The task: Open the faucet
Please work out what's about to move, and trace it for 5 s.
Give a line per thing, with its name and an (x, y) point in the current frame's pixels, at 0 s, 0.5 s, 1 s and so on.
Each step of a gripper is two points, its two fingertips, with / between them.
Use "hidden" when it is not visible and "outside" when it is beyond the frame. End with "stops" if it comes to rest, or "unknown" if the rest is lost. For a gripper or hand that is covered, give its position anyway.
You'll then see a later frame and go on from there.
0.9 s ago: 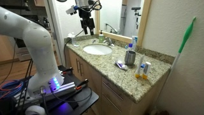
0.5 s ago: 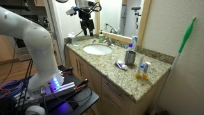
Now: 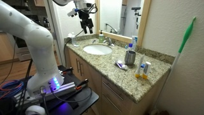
gripper: (92, 33)/(86, 33) (95, 29)/(89, 30) (94, 32)/(88, 32) (97, 31)/(92, 31) (99, 35)/(94, 35) (104, 34)/(99, 33) (104, 39)/(99, 37) (108, 39)/(103, 37) (107, 39)/(105, 38) (107, 39)/(105, 38) (109, 36)/(108, 36)

